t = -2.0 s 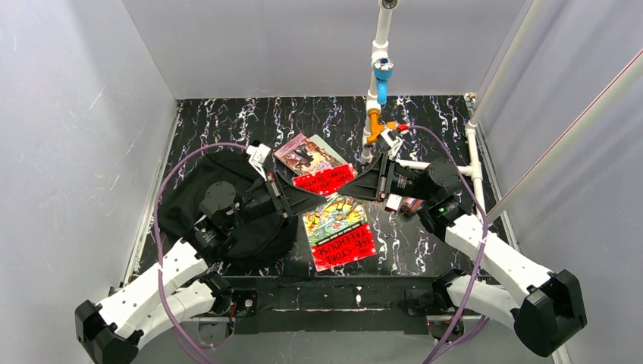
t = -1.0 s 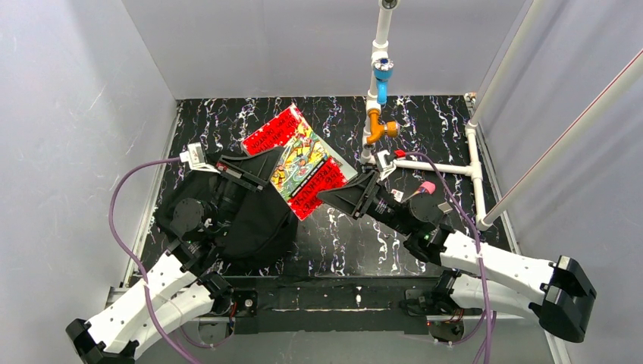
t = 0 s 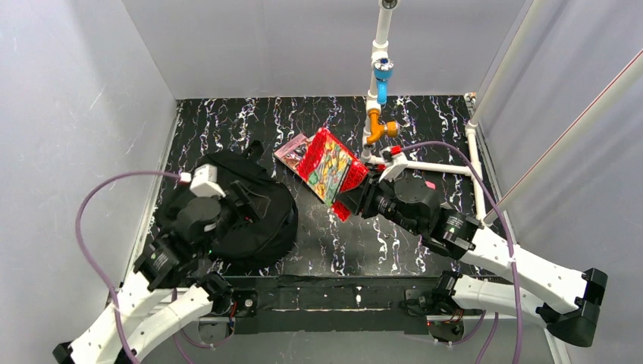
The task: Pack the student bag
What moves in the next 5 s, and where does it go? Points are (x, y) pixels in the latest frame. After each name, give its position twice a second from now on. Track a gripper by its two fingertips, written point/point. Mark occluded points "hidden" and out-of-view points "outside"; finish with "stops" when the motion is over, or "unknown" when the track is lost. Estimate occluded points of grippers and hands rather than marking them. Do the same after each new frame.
red illustrated book: (332, 171) (338, 198) (340, 204) (331, 215) (305, 226) (271, 214) (260, 215) (257, 218) (256, 216) stops
black backpack: (229, 209) (229, 209) (229, 209) (232, 211) (255, 220) (260, 220) (260, 219) stops
left gripper: (270, 201)/(257, 220) (298, 190)/(289, 202) (302, 196)/(293, 207) (291, 194)/(285, 201) (276, 190)/(271, 193) (272, 186)/(267, 189) (270, 188)/(265, 191) (268, 193)/(263, 196) (266, 196)/(261, 199) (265, 202)/(260, 205) (266, 209)/(261, 212)
right gripper: (337, 197)/(342, 204) (347, 219)/(352, 224) (349, 224)/(354, 229) (341, 233)/(346, 238) (315, 237)/(320, 242) (279, 219)/(284, 224) (275, 214)/(279, 221) (273, 219)/(278, 230) (279, 215)/(279, 235) (294, 209)/(293, 239) (314, 211)/(314, 241)

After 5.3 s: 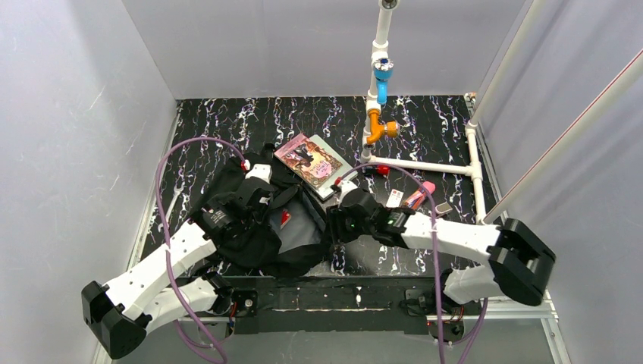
pink illustrated book: (309, 162) (309, 162) (309, 162) (309, 162) (311, 162) (312, 161) (307, 163) (307, 178) (306, 175) (302, 178) (304, 182)
black backpack: (260, 215) (249, 215) (242, 216) stops
left gripper: (267, 214)/(262, 217) (271, 210)/(260, 217) (284, 189)/(270, 198) (303, 154)/(290, 165) (295, 153)/(287, 165) (290, 156)/(286, 164) (284, 152)/(281, 159) (284, 168)/(281, 173) (280, 173)/(277, 179) stops
right gripper: (328, 213)/(330, 242) (313, 208)/(315, 239) (320, 207)/(319, 238) (348, 210)/(342, 240) (348, 212)/(343, 243) (348, 212)/(343, 243) (346, 211)/(342, 242) (334, 204)/(347, 219) (324, 195)/(329, 208) (322, 197)/(328, 209) (317, 199)/(325, 209)

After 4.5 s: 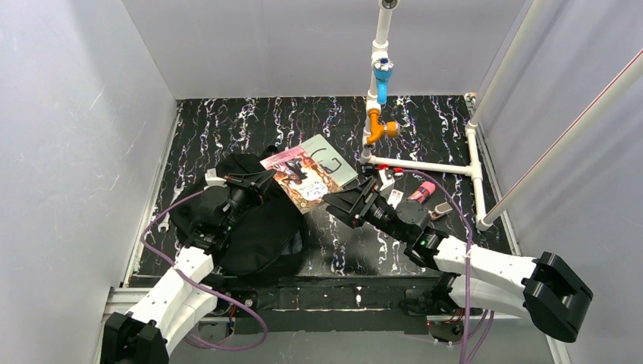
pink illustrated book: (301, 179) (304, 182) (318, 192) (340, 212) (350, 225) (325, 224) (299, 229) (279, 230) (276, 207) (280, 197) (272, 197)
black backpack: (239, 215) (239, 215) (239, 215) (241, 215) (241, 215) (250, 219) (256, 219) (259, 215) (260, 205) stops
left gripper: (276, 171)/(273, 177) (280, 174)/(277, 180) (287, 190)/(276, 205) (308, 207)/(297, 220) (326, 219)/(311, 229) (295, 199)/(286, 204) (281, 186)/(275, 190) (280, 179)/(274, 183) (276, 172)/(270, 176) (269, 173)/(263, 177) (270, 175)/(264, 180)
right gripper: (323, 197)/(328, 209) (316, 199)/(324, 209) (324, 207)/(330, 213) (345, 227)/(351, 232) (355, 238)/(361, 243) (336, 237)/(342, 241) (314, 239)/(320, 243) (293, 237)/(299, 240) (282, 213)/(289, 217) (292, 203)/(298, 207) (279, 200)/(286, 204)

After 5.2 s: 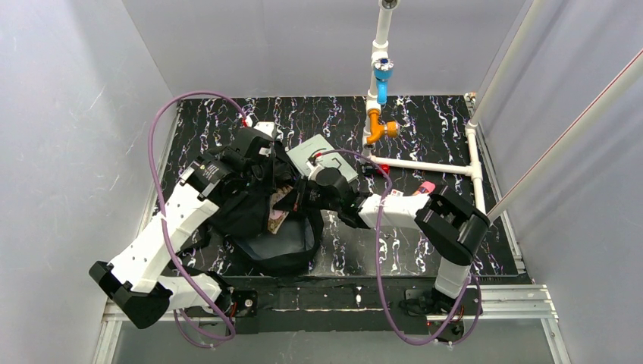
pink illustrated book: (268, 204) (261, 205) (259, 206) (258, 206) (257, 207) (256, 212) (254, 218) hidden hidden hidden hidden
black backpack: (259, 208) (259, 209) (259, 210) (259, 210) (259, 211) (258, 215) (256, 220) stops
left gripper: (270, 176)/(264, 180) (270, 176)/(264, 180) (269, 178)/(263, 182) (268, 180)/(262, 184) (266, 182)/(260, 186) (263, 192)/(257, 197) (258, 204)/(251, 210) (291, 187)/(279, 192) (329, 166)/(312, 171) (324, 173)/(308, 182) (323, 181)/(310, 189)
right gripper: (273, 206)/(279, 210) (273, 205)/(278, 211) (273, 205)/(278, 212) (272, 205)/(277, 214) (271, 205)/(276, 215) (310, 193)/(308, 210) (355, 179)/(345, 205) (356, 180)/(355, 201) (360, 181)/(367, 196) (355, 183)/(361, 200) (344, 182)/(350, 196)

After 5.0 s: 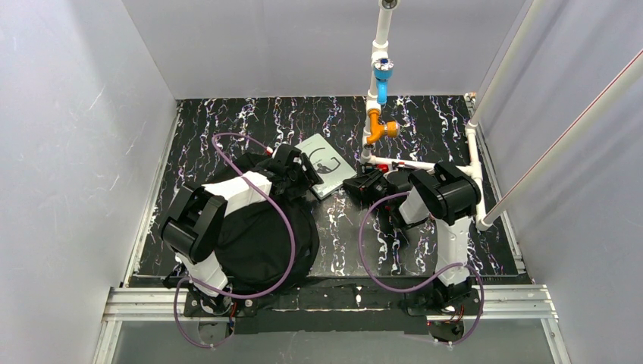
pale green book with letter G: (320, 166) (318, 165) (318, 165) (318, 165) (318, 165) (317, 168) (318, 170) (320, 168) (320, 169) (316, 177) (306, 195)
left gripper: (323, 182)/(310, 190) (321, 183)/(309, 190) (321, 181)/(309, 189) (322, 181)/(310, 189) (323, 181)/(311, 189) (321, 181)/(308, 190) (319, 181)/(306, 190) (321, 176)/(309, 186) (322, 180)/(312, 187) (309, 194)/(303, 197) (281, 210)/(276, 216)
right gripper: (344, 182)/(350, 196) (343, 176)/(350, 189) (345, 165)/(353, 178) (349, 164)/(357, 176) (349, 165)/(357, 177) (351, 176)/(359, 186) (351, 181)/(359, 190) (349, 186)/(356, 195) (345, 194)/(352, 204) (345, 195)/(350, 209) (355, 195)/(342, 219)

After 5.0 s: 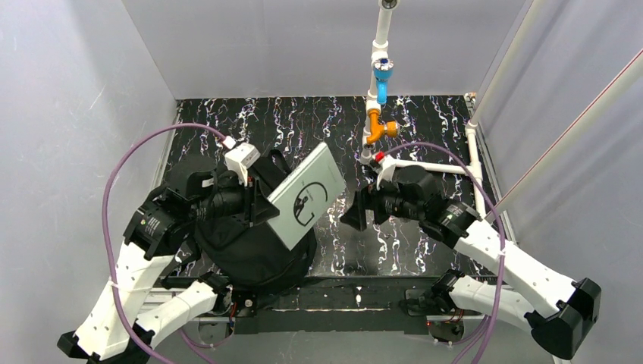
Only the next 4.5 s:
pale green book with letter G: (305, 196) (319, 234) (333, 232) (345, 233) (357, 233) (368, 233) (350, 228) (333, 224) (316, 219) (290, 219)
black backpack: (247, 222) (247, 222) (247, 222) (247, 222) (247, 222) (248, 222) (259, 222) (270, 222) (281, 221) (281, 220)
left gripper: (279, 211)/(274, 217) (292, 231)/(288, 223) (304, 224)/(299, 216) (307, 228)/(300, 226) (309, 233)/(300, 237) (311, 237)/(300, 246) (305, 222)/(296, 229) (299, 206)/(291, 212) (293, 190)/(286, 194) (288, 192)/(282, 196)
right gripper: (356, 195)/(342, 220) (342, 208)/(354, 199) (346, 236)/(354, 230) (355, 236)/(362, 232) (363, 236)/(370, 234) (370, 236)/(376, 235) (351, 231)/(357, 231) (332, 226)/(338, 228) (313, 220)/(319, 224) (300, 219)/(306, 225)

